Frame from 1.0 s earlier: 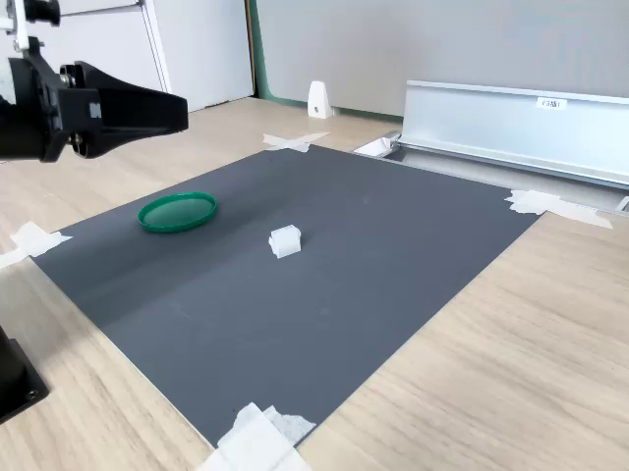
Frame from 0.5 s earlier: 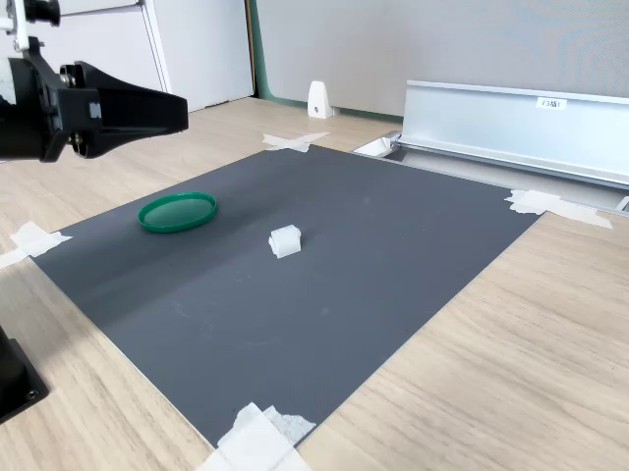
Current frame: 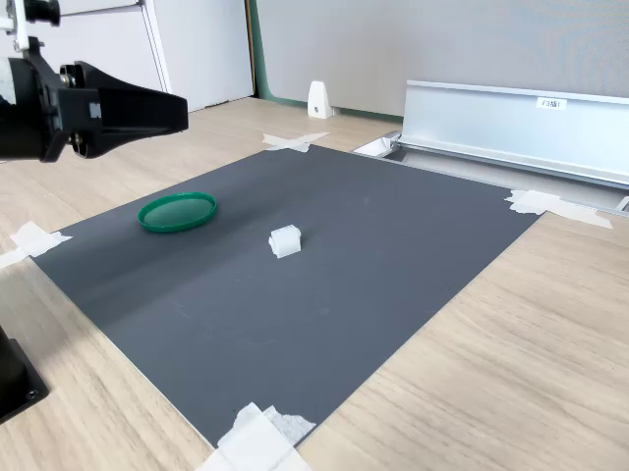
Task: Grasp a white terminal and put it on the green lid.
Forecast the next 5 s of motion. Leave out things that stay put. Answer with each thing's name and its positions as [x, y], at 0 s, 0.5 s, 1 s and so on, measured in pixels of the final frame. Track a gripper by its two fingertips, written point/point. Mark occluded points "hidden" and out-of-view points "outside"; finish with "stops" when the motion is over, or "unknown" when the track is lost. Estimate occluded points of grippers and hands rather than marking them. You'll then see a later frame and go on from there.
gripper: [177, 113]/[177, 113] [177, 113]/[177, 113] [174, 98]/[174, 98] [199, 95]/[199, 95] [231, 105]/[234, 105] [249, 128]/[310, 134] [269, 178]/[334, 198] [295, 214]/[358, 235] [299, 212]/[355, 234] [301, 218]/[354, 238] [280, 182]/[336, 201]

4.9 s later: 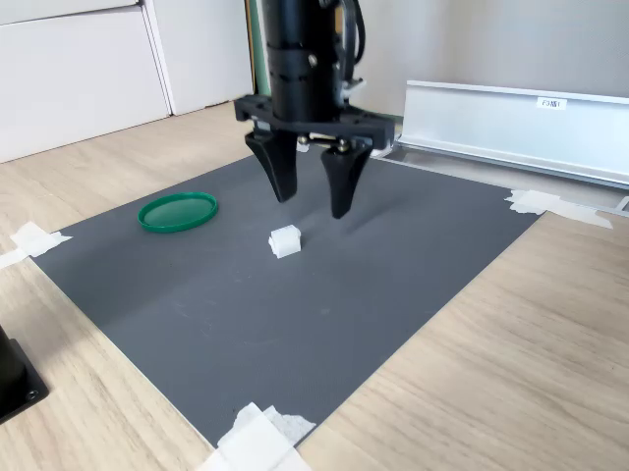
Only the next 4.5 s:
white terminal block: [285, 241] [285, 241] [285, 241] [287, 244] [210, 183] [178, 185] [180, 197] stops
gripper: [287, 191]/[342, 210] [244, 200]/[299, 220] [266, 230]/[319, 252] [279, 243]/[301, 252] [218, 176]/[227, 177] [171, 189]/[180, 189] [155, 196]/[208, 196] [169, 140]/[194, 139] [245, 31]/[246, 31] [176, 96]/[177, 95]

